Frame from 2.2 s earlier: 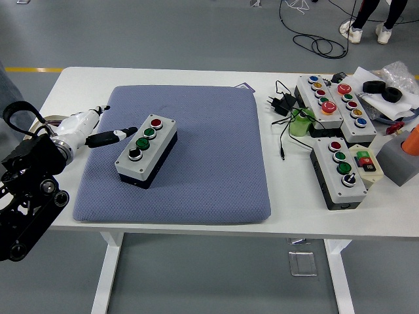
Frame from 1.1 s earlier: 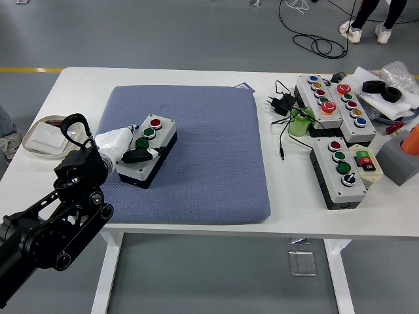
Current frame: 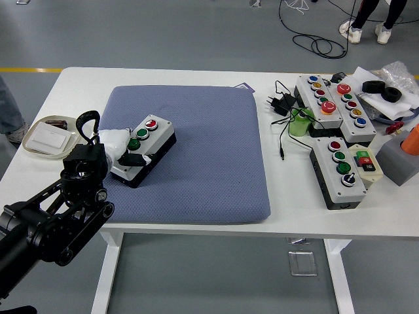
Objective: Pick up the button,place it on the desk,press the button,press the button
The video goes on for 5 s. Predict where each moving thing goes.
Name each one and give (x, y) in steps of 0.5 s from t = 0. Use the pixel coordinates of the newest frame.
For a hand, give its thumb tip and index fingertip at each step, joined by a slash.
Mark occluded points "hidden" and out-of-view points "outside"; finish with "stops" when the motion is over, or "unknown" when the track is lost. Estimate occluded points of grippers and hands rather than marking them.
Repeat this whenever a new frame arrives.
grey button box with four controls: (143, 151) (144, 148) (152, 148) (158, 159) (158, 159) (158, 159) (158, 159) (157, 158) (154, 155) (153, 156) (157, 155)
white and black robot hand: (156, 157)/(131, 131) (155, 152)/(134, 127) (162, 145)/(146, 127) (164, 143)/(145, 135) (154, 121)/(148, 105) (183, 140)/(156, 109) (184, 156)/(157, 126) (179, 164)/(154, 133) (168, 162)/(149, 133) (167, 163)/(148, 133) (170, 163)/(155, 131)

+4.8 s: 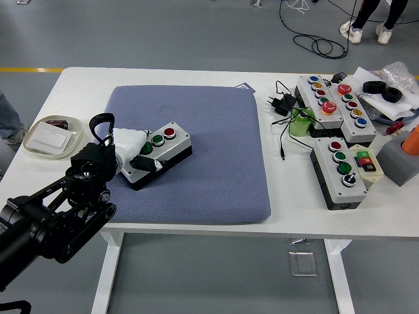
grey button box with four controls: (155, 156) (162, 155) (169, 150) (179, 146) (182, 152) (181, 155) (178, 159) (176, 161) (172, 161) (169, 158) (167, 159)
white and black robot hand: (168, 163)/(149, 132) (174, 164)/(162, 130) (178, 160)/(172, 124) (186, 160)/(187, 120) (187, 166)/(193, 128) (186, 170)/(194, 131) (183, 174)/(192, 136) (181, 176)/(189, 139) (177, 176)/(186, 139) (173, 174)/(184, 138) (165, 176)/(182, 138)

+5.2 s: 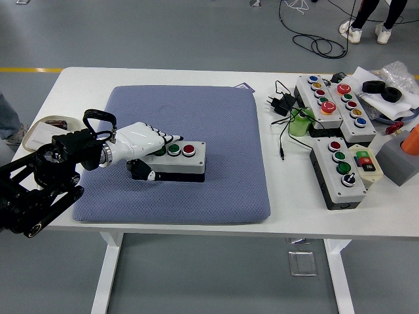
white and black robot hand: (162, 177)/(182, 138) (171, 179)/(185, 133) (191, 130)/(196, 67) (194, 127)/(187, 95) (187, 149)/(180, 132) (181, 160)/(178, 141) (175, 164)/(175, 145) (173, 167)/(175, 146) (176, 165)/(180, 144) (188, 162)/(194, 140) (182, 170)/(189, 147)

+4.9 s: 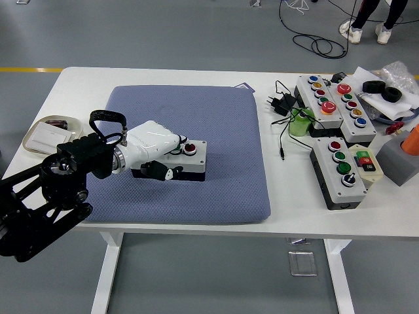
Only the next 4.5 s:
white and black robot hand: (182, 169)/(189, 147) (181, 175)/(189, 150) (179, 159)/(188, 139) (149, 100)/(145, 79) (95, 78)/(94, 69) (60, 75)/(74, 76) (46, 70)/(67, 72) (46, 66)/(67, 68) (45, 64)/(65, 66) (44, 63)/(64, 65)

